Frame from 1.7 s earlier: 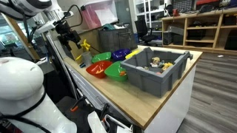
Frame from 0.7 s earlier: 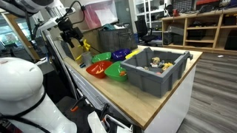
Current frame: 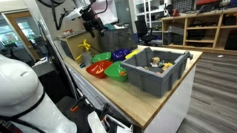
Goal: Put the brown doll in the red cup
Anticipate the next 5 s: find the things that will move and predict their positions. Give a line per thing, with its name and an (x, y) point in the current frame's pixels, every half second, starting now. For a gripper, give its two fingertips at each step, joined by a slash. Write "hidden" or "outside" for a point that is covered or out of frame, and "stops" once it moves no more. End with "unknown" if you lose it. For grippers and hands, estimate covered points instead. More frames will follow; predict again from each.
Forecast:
gripper: (103, 36)/(94, 37) (114, 37)/(106, 37) (127, 34)/(120, 34) (139, 30)/(132, 28) (139, 29)/(132, 27) (146, 46)/(139, 43) (157, 61)/(152, 57) (159, 66)/(155, 61) (159, 66)/(155, 61) (161, 65)/(156, 61) (165, 64)/(160, 60)

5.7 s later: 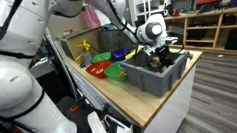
small brown doll: (165, 67) (164, 68) (162, 64) (155, 55) (147, 46) (135, 42) (122, 49) (113, 56) (106, 56) (100, 55) (97, 54)
gripper: (170, 72)/(165, 68) (168, 76)/(165, 73) (165, 70)/(164, 70) (159, 58)/(159, 58) (151, 50)/(151, 49) (136, 45)/(136, 45) (123, 54)/(123, 54) (113, 62)/(113, 62) (107, 61)/(106, 61) (101, 60)/(100, 60) (97, 60)/(96, 60)

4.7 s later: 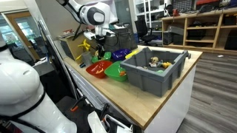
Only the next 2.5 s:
small brown doll: (99, 54) (96, 53) (97, 61) (98, 71) stops
gripper: (100, 60)/(99, 60) (96, 59)/(95, 58) (101, 53)/(98, 49) (112, 47)/(107, 44) (119, 46)/(114, 44) (112, 37)/(108, 37)

